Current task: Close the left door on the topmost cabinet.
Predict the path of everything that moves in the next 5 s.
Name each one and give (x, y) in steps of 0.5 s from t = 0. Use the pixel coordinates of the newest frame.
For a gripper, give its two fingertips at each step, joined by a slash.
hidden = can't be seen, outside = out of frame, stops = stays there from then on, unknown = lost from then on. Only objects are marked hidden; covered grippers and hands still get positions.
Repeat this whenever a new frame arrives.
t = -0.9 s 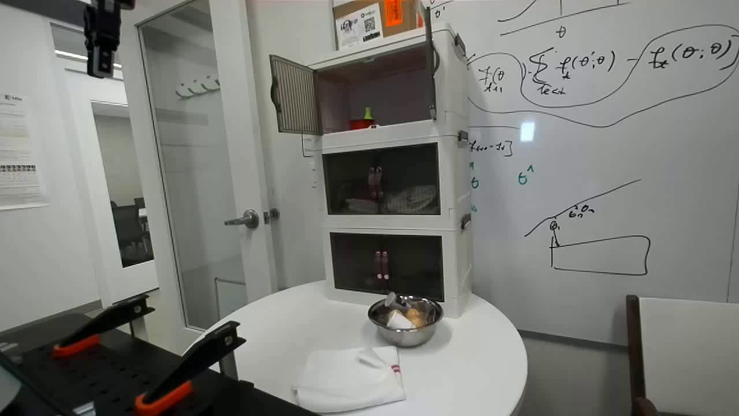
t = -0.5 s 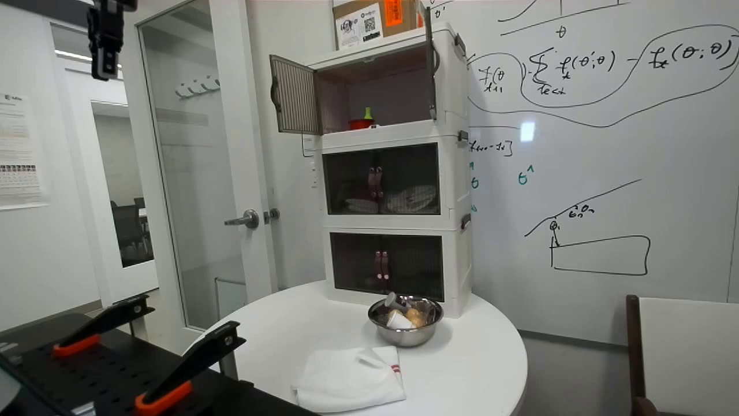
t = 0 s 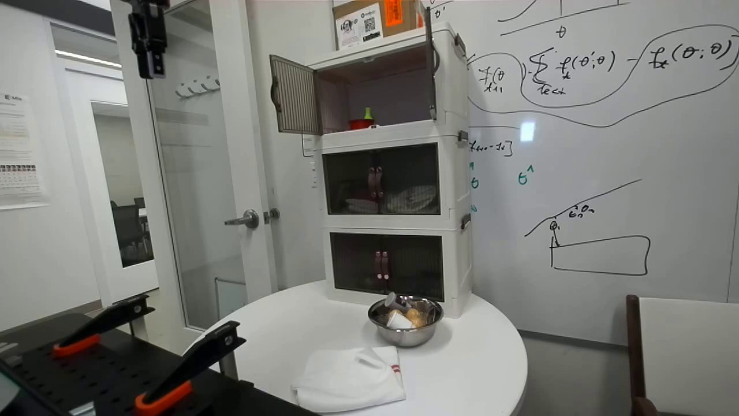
translucent dark cabinet door: (296, 97) (296, 97) (296, 97) (296, 97) (298, 96) (304, 95) (315, 94) (327, 94) (332, 94) (338, 95) (344, 97)
gripper: (161, 78)/(150, 80) (211, 61)/(195, 64) (249, 49)/(227, 53) (281, 59)/(257, 64) (288, 53)/(266, 59) (308, 49)/(289, 63) (322, 38)/(308, 59) (313, 45)/(301, 62) (329, 70)/(314, 75) (340, 81)/(324, 84) (345, 81)/(327, 84)

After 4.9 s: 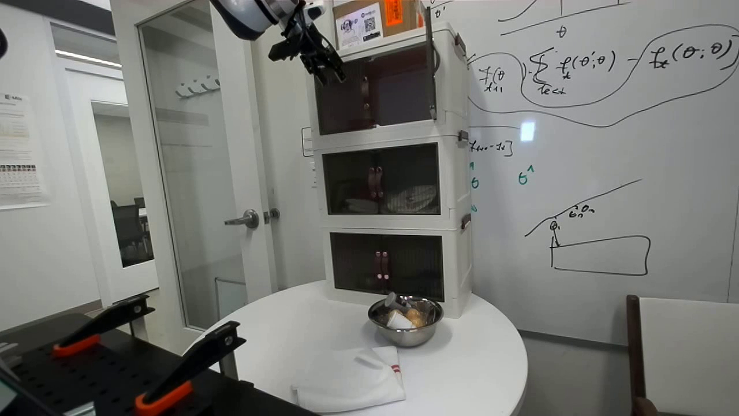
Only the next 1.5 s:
gripper: (343, 81)/(326, 84) (346, 83)/(328, 86) (333, 84)/(314, 86) (312, 64)/(292, 74)

